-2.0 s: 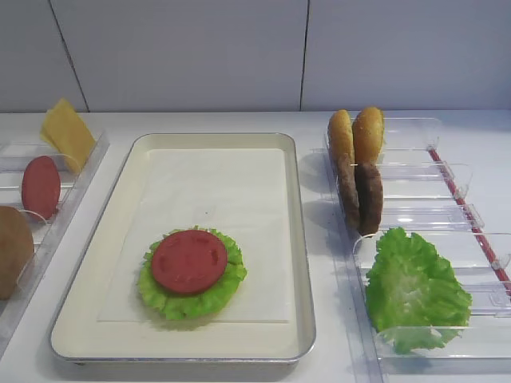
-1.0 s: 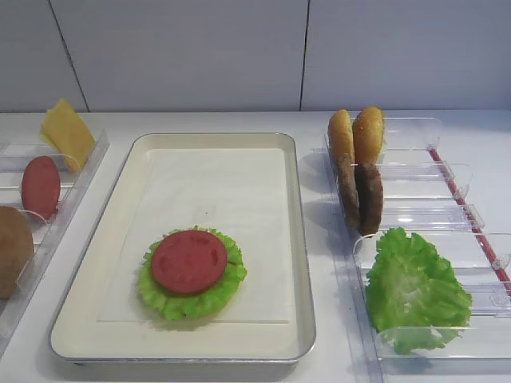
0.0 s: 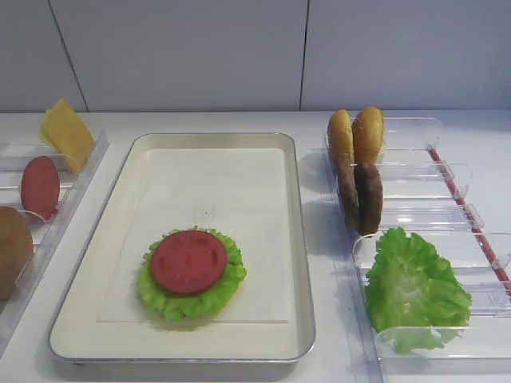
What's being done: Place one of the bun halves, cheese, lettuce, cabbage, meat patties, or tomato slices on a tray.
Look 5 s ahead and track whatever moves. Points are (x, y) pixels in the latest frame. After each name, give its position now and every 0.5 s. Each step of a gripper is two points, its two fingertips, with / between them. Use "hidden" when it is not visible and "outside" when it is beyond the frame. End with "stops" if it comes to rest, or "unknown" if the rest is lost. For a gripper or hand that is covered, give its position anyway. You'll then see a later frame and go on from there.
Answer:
brown meat patty: (348, 192) (348, 192) (348, 192) (348, 192) (348, 192) (348, 192) (348, 192) (348, 192) (348, 192) (348, 191) (317, 160)
robot's right gripper: outside outside (302, 80)/(354, 65) (303, 132)/(353, 121) (308, 155)/(348, 145) (314, 158)/(353, 151) (319, 172)/(351, 165) (324, 174)/(351, 168) (331, 172)/(345, 169) (334, 171)/(345, 169) (309, 134)/(321, 132)

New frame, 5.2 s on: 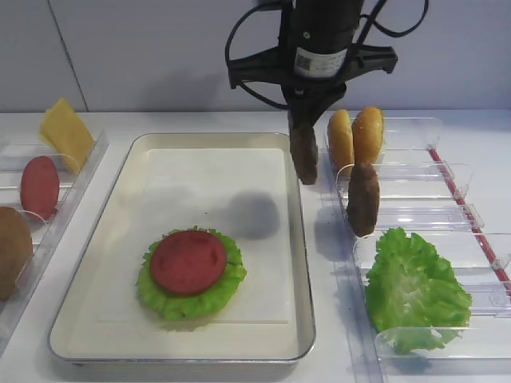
brown meat patty: (303, 146) (289, 115) (291, 83) (267, 158) (220, 195) (198, 171) (191, 183) (184, 215) (178, 239) (179, 243) (180, 247)
robot's right gripper: (293, 125)/(305, 124) (277, 87)/(290, 86) (286, 27)/(300, 28) (251, 132)/(265, 134) (208, 171)/(221, 173) (215, 115)/(222, 124) (215, 154)/(221, 162) (195, 190)/(200, 199) (199, 210)/(204, 218) (206, 213)/(212, 220) (206, 211)/(212, 218)

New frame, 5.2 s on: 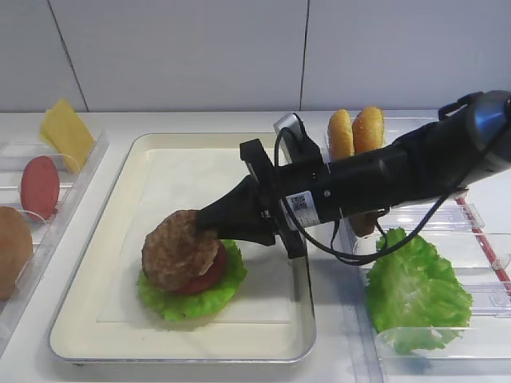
brown meat patty: (180, 249) (181, 249) (182, 248) (183, 247) (183, 247) (187, 253) (190, 252) (190, 255) (192, 257) stops
robot's right gripper: (202, 220)/(207, 227) (200, 223)/(205, 231) (205, 217)/(210, 224) (206, 219)/(211, 227) (207, 219)/(211, 227) (202, 211)/(215, 233) (210, 199)/(223, 224) (211, 203)/(225, 227) (216, 189)/(235, 207) (217, 137)/(239, 152) (261, 101)/(289, 109)

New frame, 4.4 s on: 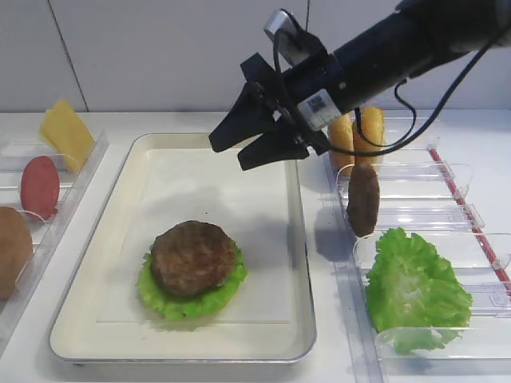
robot's right gripper: (215, 144)/(236, 160) (254, 102)/(281, 111) (317, 62)/(351, 67) (412, 85)/(452, 80) outside outside outside outside outside stops

